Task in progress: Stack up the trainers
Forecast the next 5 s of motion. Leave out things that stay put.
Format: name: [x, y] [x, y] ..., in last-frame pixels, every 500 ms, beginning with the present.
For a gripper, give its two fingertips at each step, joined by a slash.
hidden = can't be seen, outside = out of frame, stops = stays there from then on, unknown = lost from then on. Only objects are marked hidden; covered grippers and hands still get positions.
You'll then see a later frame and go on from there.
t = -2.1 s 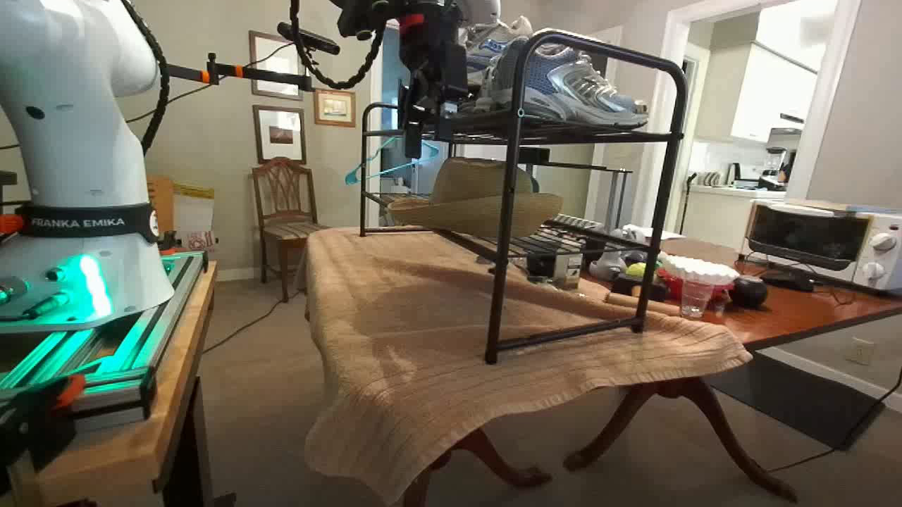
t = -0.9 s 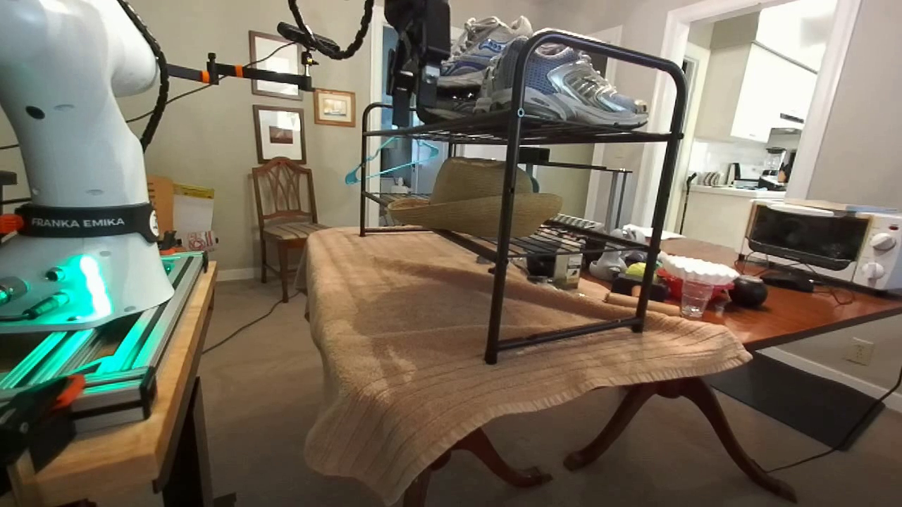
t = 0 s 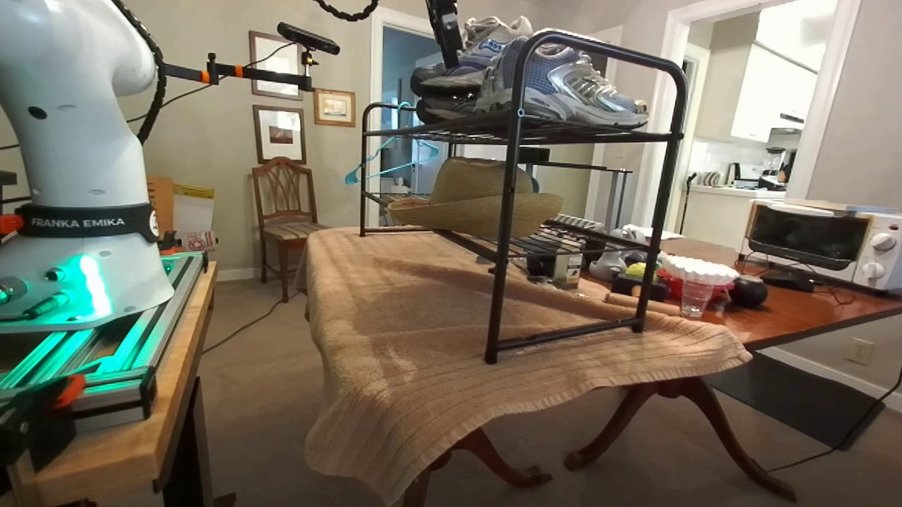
blue and grey trainer: [533, 92] [533, 92] [533, 92] [533, 92] [533, 92] [533, 92] [534, 92] [543, 84] [554, 74] [564, 59] [572, 46]
gripper: [456, 52]/[452, 69] [458, 49]/[459, 64] [458, 48]/[464, 62] [472, 46]/[483, 56] [484, 61]/[501, 67] [489, 76]/[512, 79] [491, 91]/[510, 93] [500, 100]/[506, 100] [504, 98]/[508, 98] [508, 90]/[511, 90] [517, 69]/[520, 69]

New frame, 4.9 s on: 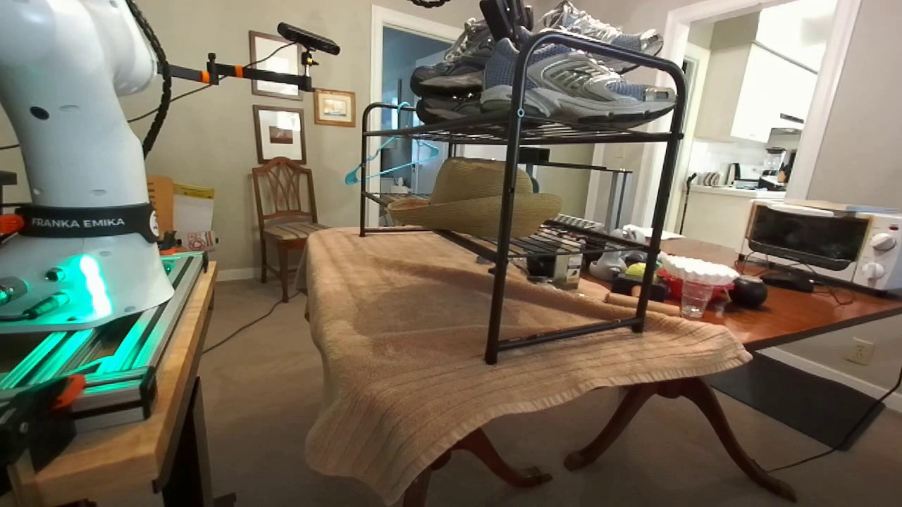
blue and grey trainer: [572, 46] [569, 46] [556, 69] [548, 82] [540, 92] stops
gripper: [516, 72]/[519, 72] [510, 65]/[513, 66] [508, 92]/[510, 93] [509, 95]/[514, 99] [504, 67]/[519, 77] [499, 37]/[518, 46] [490, 12]/[518, 21] [475, 34]/[512, 40] [470, 64]/[512, 66] [490, 70]/[512, 71] [500, 73]/[509, 74]

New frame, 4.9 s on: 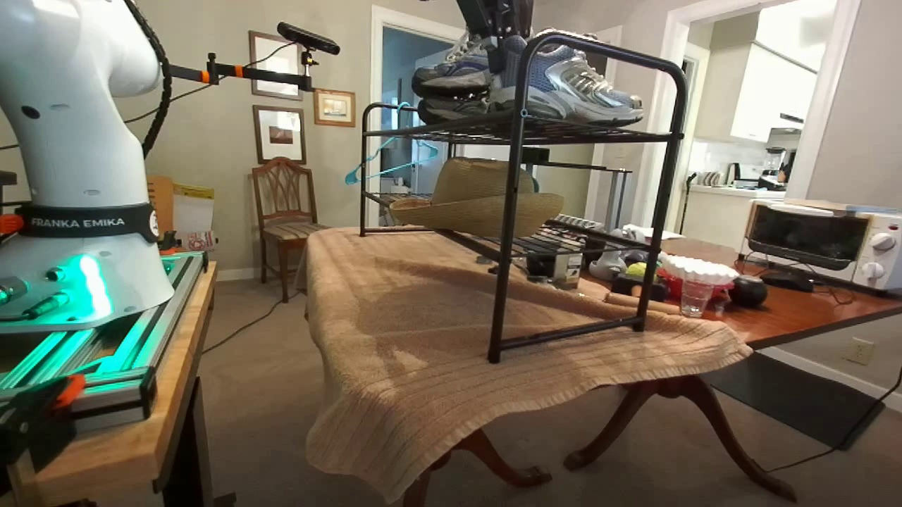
light blue and silver trainer: [562, 86] [570, 77] [576, 65] [579, 43] [580, 15] [562, 6] [550, 9] [550, 19] [550, 27] stops
gripper: [499, 72]/[509, 73] [505, 80]/[511, 81] [514, 73]/[520, 73] [528, 41]/[534, 42] outside/[526, 3] outside outside outside [500, 0]/[504, 5] stops

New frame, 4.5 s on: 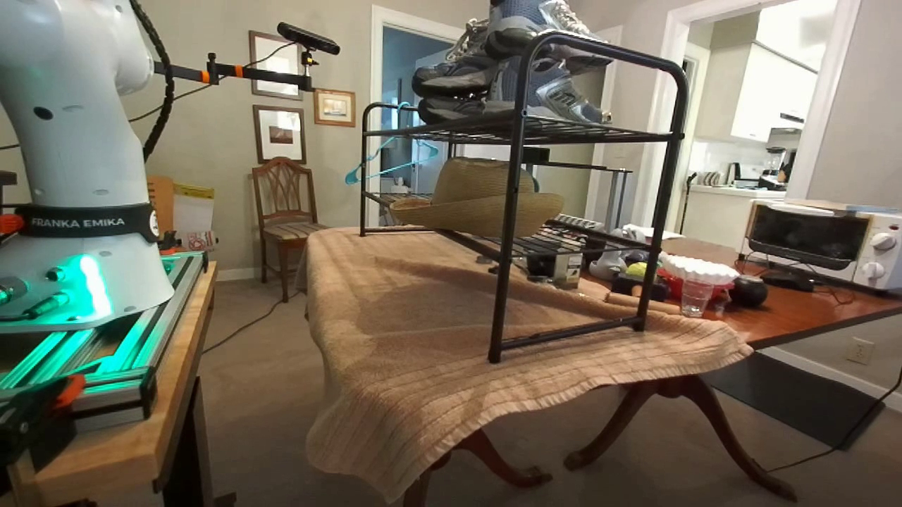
gripper: [499, 3]/[504, 7] [505, 5]/[509, 10] [503, 1]/[518, 16] outside/[530, 14] outside/[533, 6] outside outside outside outside outside outside

